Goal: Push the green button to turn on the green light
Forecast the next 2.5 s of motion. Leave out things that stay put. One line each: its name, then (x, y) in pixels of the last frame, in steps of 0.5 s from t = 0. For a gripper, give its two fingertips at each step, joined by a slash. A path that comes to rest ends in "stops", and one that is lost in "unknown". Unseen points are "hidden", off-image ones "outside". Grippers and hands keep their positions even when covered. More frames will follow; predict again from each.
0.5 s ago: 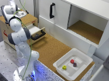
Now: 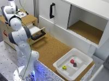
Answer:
gripper: (15, 21)/(15, 22) (16, 22)/(16, 22) (18, 17)/(18, 17) (21, 18)/(21, 18) (30, 21)/(24, 21) (35, 26)/(28, 25)

